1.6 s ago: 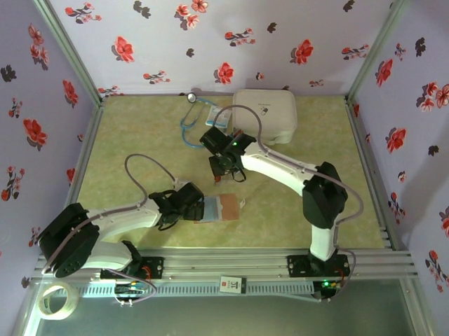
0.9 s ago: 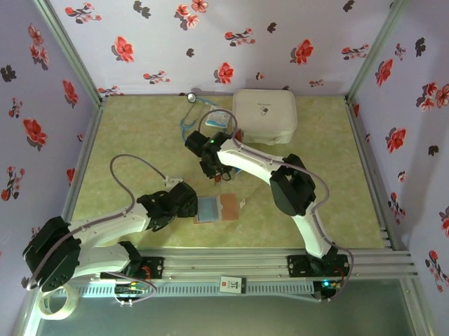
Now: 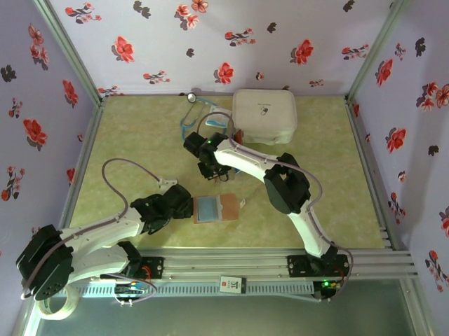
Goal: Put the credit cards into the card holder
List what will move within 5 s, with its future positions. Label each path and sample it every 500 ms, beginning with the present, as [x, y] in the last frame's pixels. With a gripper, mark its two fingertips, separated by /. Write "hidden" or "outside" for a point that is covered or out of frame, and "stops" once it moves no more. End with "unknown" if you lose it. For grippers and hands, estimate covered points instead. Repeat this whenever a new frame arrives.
red credit card: [217, 174] [217, 170] [217, 166] [217, 162] [219, 178] [221, 194] [223, 204] [224, 204] [221, 201] [217, 200] [216, 200]
robot's left gripper: [161, 203]/[187, 202] [161, 203]/[187, 202] [161, 203]/[187, 203] [166, 204]/[191, 206] [173, 204]/[198, 206] [177, 204]/[201, 208] [178, 203]/[203, 208] [178, 203]/[202, 209] [173, 204]/[198, 209] stops
robot's right gripper: [215, 175]/[220, 173] [217, 172]/[219, 171] [218, 170]/[218, 170] [217, 159]/[217, 159] [227, 193]/[227, 193] [223, 204]/[223, 204] [228, 204]/[228, 204] [228, 204]/[228, 204] [226, 201]/[226, 201] [220, 201]/[220, 201] [220, 202]/[220, 202]

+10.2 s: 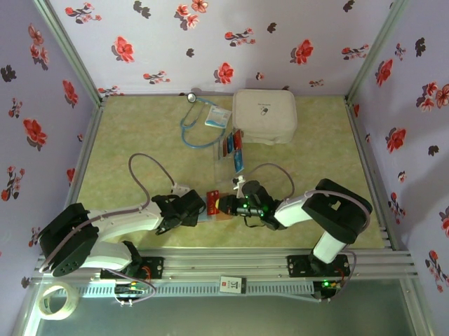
robot's right gripper: [217, 203]/[217, 203] [216, 204]/[216, 204] [217, 205]/[217, 205] [218, 206]/[218, 206] [217, 207]/[217, 207] [218, 208]/[218, 208] [218, 209]/[218, 209] [215, 209]/[215, 209] [210, 206]/[216, 208] [210, 202]/[223, 204] [225, 198]/[228, 198]

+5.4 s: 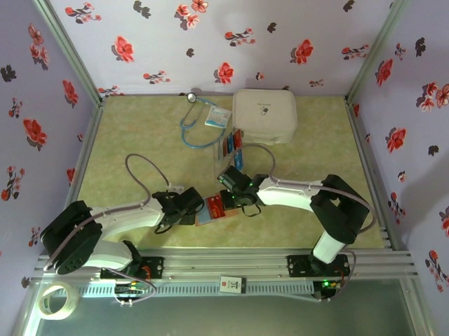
red credit card: [215, 207] [214, 207] [210, 209] [206, 210] [205, 210] [205, 210] [206, 210] [209, 209] stops
robot's left gripper: [161, 212]/[186, 213] [163, 211]/[188, 212] [164, 210]/[189, 212] [165, 210]/[190, 211] [163, 208]/[189, 208] [162, 203]/[187, 201] [172, 200]/[197, 199] [180, 200]/[204, 199] [189, 201]/[212, 200] [199, 201]/[220, 200] [200, 200]/[222, 199]
robot's right gripper: [227, 201]/[228, 201] [223, 203]/[223, 203] [219, 206]/[219, 206] [212, 206]/[212, 206] [219, 202]/[222, 201] [233, 190]/[245, 190] [238, 197]/[250, 197] [245, 197]/[246, 197] [253, 199]/[253, 199] stops

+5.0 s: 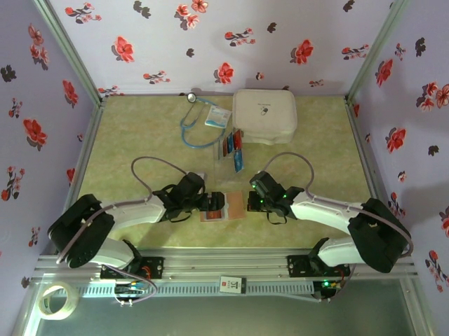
robot's left gripper: [200, 200]/[222, 199] [212, 190]/[233, 191] [227, 196]/[246, 194] [224, 196]/[244, 193] [217, 191]/[238, 188] [194, 180]/[215, 173] [182, 185]/[204, 179] [190, 189]/[213, 188] [197, 194]/[220, 196] stops
robot's right gripper: [252, 201]/[252, 201] [250, 201]/[250, 201] [250, 201]/[254, 201] [256, 196]/[265, 198] [254, 195]/[261, 197] [224, 204]/[229, 203] [224, 205]/[227, 205] [232, 209]/[234, 208] [232, 209]/[234, 209] [232, 209]/[236, 209] [246, 192]/[257, 193]

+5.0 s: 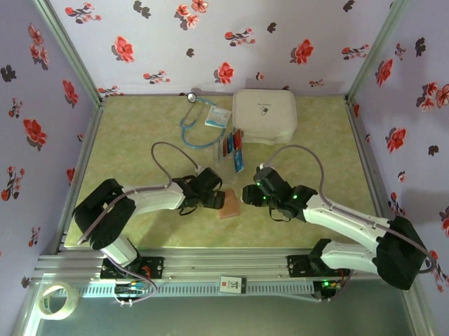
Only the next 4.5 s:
robot's right gripper: [247, 193]/[258, 193] [246, 196]/[255, 196] [243, 195]/[248, 194] [243, 192]/[246, 192] [244, 194]/[244, 194] [238, 194]/[238, 194] [231, 198]/[231, 198] [228, 196]/[228, 196] [229, 200]/[229, 200] [230, 200]/[230, 200]

